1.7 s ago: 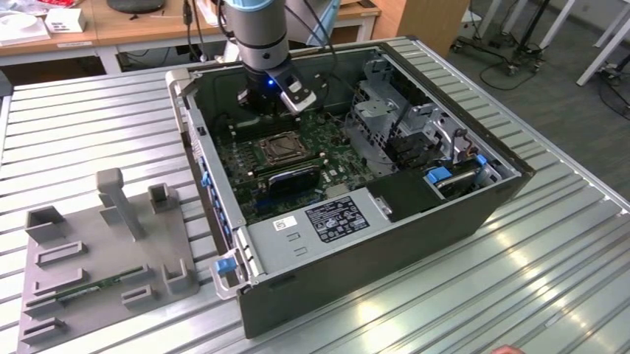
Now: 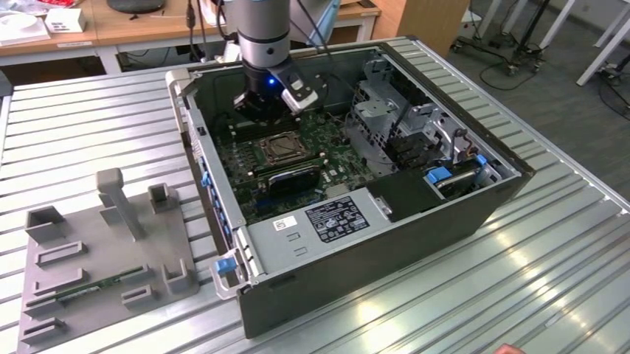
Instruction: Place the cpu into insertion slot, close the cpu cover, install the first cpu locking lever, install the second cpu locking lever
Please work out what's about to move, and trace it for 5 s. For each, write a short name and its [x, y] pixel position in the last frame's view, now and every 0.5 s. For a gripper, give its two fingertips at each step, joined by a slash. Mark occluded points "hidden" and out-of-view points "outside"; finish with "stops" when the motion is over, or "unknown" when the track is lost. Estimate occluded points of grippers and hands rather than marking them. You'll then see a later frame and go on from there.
gripper: [272, 132]/[272, 132] [271, 134]/[270, 134] [269, 135]/[269, 135] [269, 135]/[269, 135] [270, 134]/[269, 135] [272, 134]/[272, 134] [277, 133]/[277, 133] [280, 132]/[279, 132] [281, 134]/[280, 134] [282, 137]/[282, 137] [284, 139]/[283, 139]

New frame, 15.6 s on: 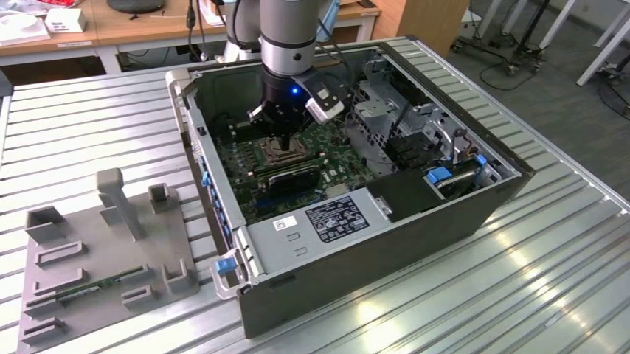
gripper: [286, 149]/[285, 149] [285, 149]/[284, 149] [283, 151]/[282, 151] [280, 152]/[280, 152] [278, 154]/[277, 154] [276, 155]/[276, 156] [275, 157]/[274, 157] [274, 158]/[274, 158] stops

